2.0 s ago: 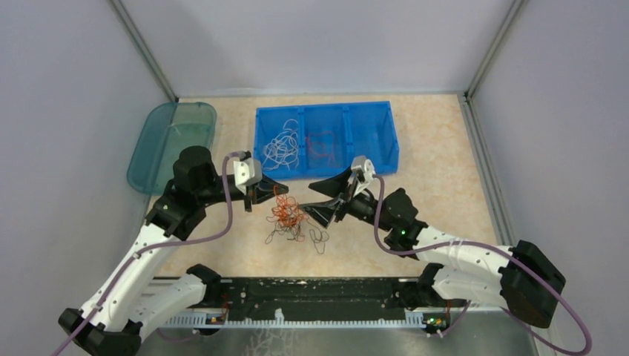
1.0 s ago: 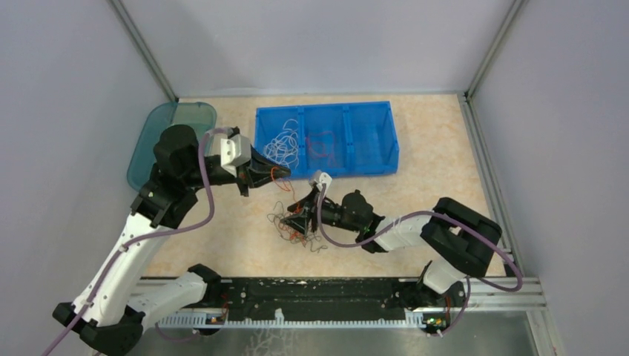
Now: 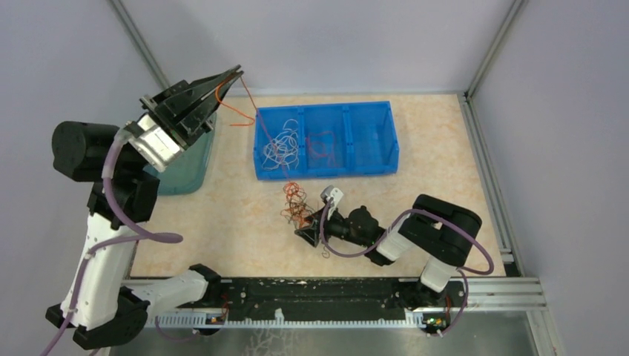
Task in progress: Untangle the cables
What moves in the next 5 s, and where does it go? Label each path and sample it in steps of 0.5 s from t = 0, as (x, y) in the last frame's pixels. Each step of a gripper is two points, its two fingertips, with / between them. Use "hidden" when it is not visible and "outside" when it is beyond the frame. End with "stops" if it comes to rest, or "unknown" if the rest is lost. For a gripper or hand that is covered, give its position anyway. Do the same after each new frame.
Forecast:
orange cable: (286, 186) (279, 193) (279, 207) (277, 211) (279, 216) (277, 211) (276, 206) (279, 205) (286, 205) (284, 206) (281, 208)
long black cable: (305, 215) (306, 214) (304, 227) (304, 232) (301, 235) (300, 231) (300, 227) (302, 226) (307, 225) (306, 228) (305, 231)
black cable: (297, 208) (294, 208) (285, 224) (283, 232) (287, 241) (286, 234) (285, 227) (288, 226) (296, 224) (294, 226) (290, 229)
robot's left gripper: (240, 68)/(240, 68) (257, 110)/(257, 110) (267, 121)/(267, 121) stops
robot's right gripper: (295, 230)/(303, 219) (295, 214)/(306, 196) (284, 209)/(292, 193) (275, 214)/(281, 203) (279, 223)/(287, 208) (285, 221)/(293, 205) (280, 222)/(289, 207) (283, 218)/(290, 206) (295, 220)/(303, 203) (297, 220)/(305, 203) (287, 219)/(294, 203)

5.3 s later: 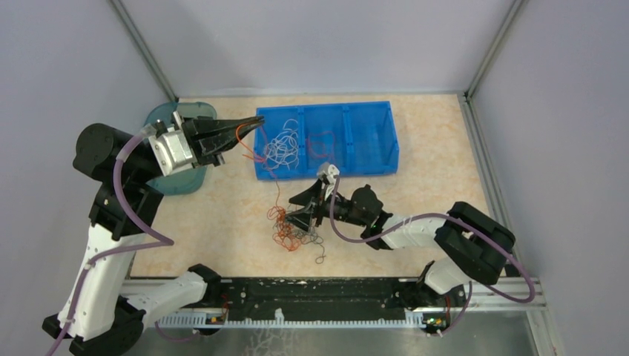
orange cable: (279, 209) (277, 209) (268, 209) (263, 191) (259, 184) (277, 207) (291, 220) (297, 243) (292, 242) (295, 238) (317, 211)
short black cable: (317, 248) (317, 247) (317, 247) (308, 241) (302, 240) (309, 236) (309, 260) (314, 264) (314, 265) (318, 262) (326, 247)
long black cable: (304, 233) (302, 233) (299, 232) (292, 221) (288, 218) (303, 226) (312, 240) (314, 247) (313, 251) (314, 248) (326, 224)
black cable: (288, 230) (284, 229) (277, 229) (275, 214) (275, 213) (294, 224) (303, 230) (300, 248) (300, 249) (302, 244) (316, 215)
robot's left gripper: (263, 118)/(263, 118) (263, 116)/(263, 116) (265, 103)/(265, 103) (258, 87)/(258, 87) (240, 57)/(240, 57) (237, 103)/(237, 103) (257, 148)/(257, 148) (235, 172)/(235, 172) (241, 162)/(241, 162) (241, 162)/(241, 162) (222, 152)/(222, 152)
robot's right gripper: (282, 216)/(288, 200) (276, 212)/(282, 198) (260, 218)/(267, 202) (258, 203)/(266, 190) (264, 212)/(271, 199) (283, 219)/(286, 214) (291, 216)/(295, 210) (316, 223)/(331, 208) (299, 250)/(307, 235) (308, 244)/(309, 243) (343, 212)/(344, 212)

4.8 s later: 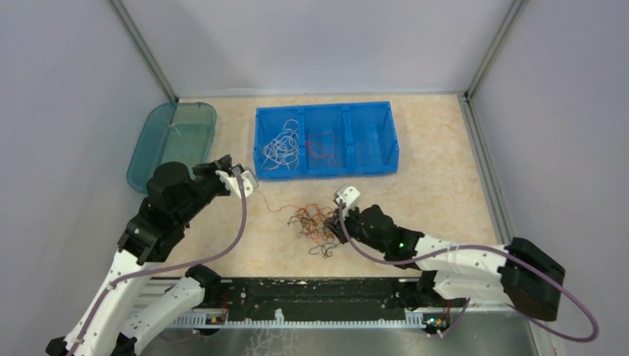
orange cable: (308, 218) (336, 195) (305, 207) (290, 223) (295, 235) (294, 235) stops
short black cable: (323, 248) (332, 244) (326, 251) (320, 256) (318, 256) (318, 256) (318, 241) (314, 231) (312, 232) (319, 223) (317, 233)
long black cable: (318, 228) (343, 214) (320, 224) (306, 234) (309, 240) (313, 239) (306, 227) (298, 219) (295, 218) (296, 205) (293, 219)
black cable: (306, 222) (338, 201) (308, 213) (289, 228) (289, 240) stops
robot's left gripper: (231, 157)/(231, 157) (228, 178)/(231, 190) (265, 185)/(270, 217) (280, 215)/(280, 225) (276, 220)/(276, 226) (277, 212)/(277, 218) (279, 209)/(280, 216) (285, 193)/(288, 214) (287, 199)/(288, 206) (277, 207)/(279, 219) (283, 183)/(285, 206)
robot's right gripper: (325, 220)/(325, 220) (356, 198)/(356, 197) (318, 205)/(318, 204) (292, 218)/(298, 207) (313, 225)/(324, 215) (322, 241)/(330, 233) (318, 225)/(318, 224) (293, 195)/(294, 195) (291, 205)/(291, 205) (302, 192)/(302, 192) (292, 204)/(292, 203)

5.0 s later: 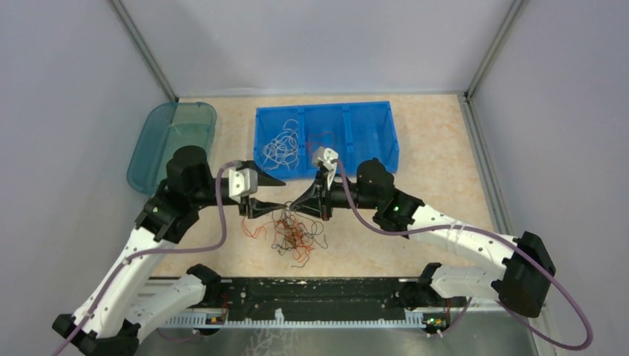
short black cable: (316, 234) (315, 236) (314, 237) (309, 232) (308, 216) (308, 202) (307, 196) (305, 190) (309, 201) (324, 194) (368, 113)
long black cable: (293, 220) (294, 222) (292, 224) (290, 225) (286, 214) (282, 203) (282, 198) (283, 193) (273, 154) (261, 119) (269, 140)
robot's left gripper: (286, 185)/(287, 205) (287, 203)/(286, 219) (288, 208)/(287, 218) (287, 214)/(287, 214) (286, 204)/(286, 204) (289, 182)/(289, 182) (289, 182)/(289, 182) (283, 169)/(283, 169) (264, 133)/(264, 133) (241, 101)/(241, 101) (256, 119)/(256, 119)
robot's right gripper: (289, 207)/(289, 206) (286, 210)/(286, 209) (284, 212)/(284, 212) (285, 215)/(286, 211) (312, 196)/(323, 176) (311, 209)/(321, 190) (283, 220)/(285, 196) (281, 209)/(282, 209) (297, 223)/(297, 222) (309, 212)/(309, 212) (361, 122)/(362, 122)

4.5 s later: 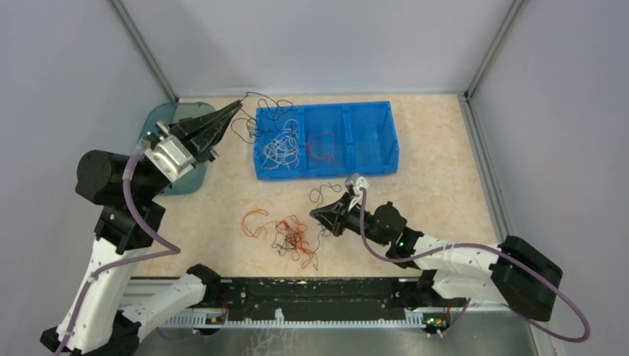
short black cable: (325, 194) (371, 107) (371, 136) (371, 146) stops
long black cable: (260, 117) (269, 141) (271, 148) (276, 159) (282, 170) (288, 179) (293, 175) (354, 112) (370, 127) (368, 143) (368, 141)
robot's left gripper: (242, 101)/(242, 101) (256, 120)/(256, 120) (261, 130)/(261, 130) (262, 131)/(262, 131) (269, 142)/(269, 142) (277, 161)/(277, 161) (277, 158)/(280, 170) (272, 152)/(282, 190) (272, 158)/(281, 196) (273, 162)/(281, 199) (271, 178)/(278, 211)
robot's right gripper: (311, 211)/(311, 210) (362, 119)/(363, 118) (376, 112)/(378, 112) (360, 121)/(379, 113) (342, 109)/(362, 97) (309, 171)/(308, 147) (294, 164)/(294, 164) (362, 99)/(362, 99) (379, 111)/(380, 111) (365, 117)/(382, 114) (309, 202)/(317, 192)

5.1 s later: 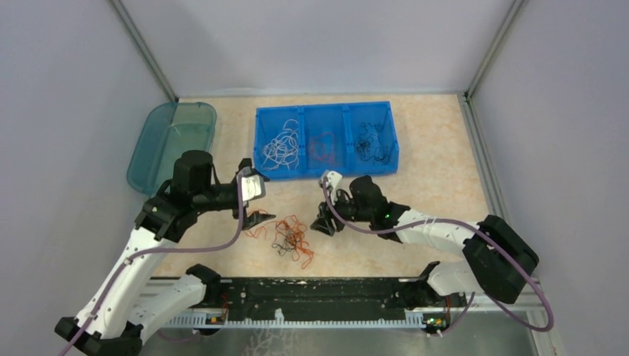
orange cable: (285, 234) (285, 234) (288, 235) (289, 236) (291, 237) (292, 234) (285, 226) (284, 225) (286, 228) (283, 225) (281, 211)
black cable: (287, 241) (287, 241) (287, 241) (288, 240) (289, 239) (293, 226) (292, 214) (285, 206) (280, 198) (277, 187) (273, 175)
robot's left gripper: (270, 182)/(276, 215) (272, 226)/(271, 250) (283, 245)/(282, 254) (285, 242)/(284, 254) (285, 243)/(284, 250) (291, 215)/(291, 215) (285, 207)/(285, 207) (285, 191)/(285, 191) (275, 155)/(275, 155) (270, 140)/(270, 140) (270, 140)/(270, 140)
robot's right gripper: (310, 226)/(316, 216) (298, 239)/(304, 228) (304, 231)/(311, 223) (308, 224)/(315, 216) (311, 223)/(317, 216) (307, 223)/(317, 210) (286, 213)/(293, 190) (273, 220)/(275, 198) (279, 228)/(283, 210) (287, 212)/(295, 191) (264, 199)/(273, 175)

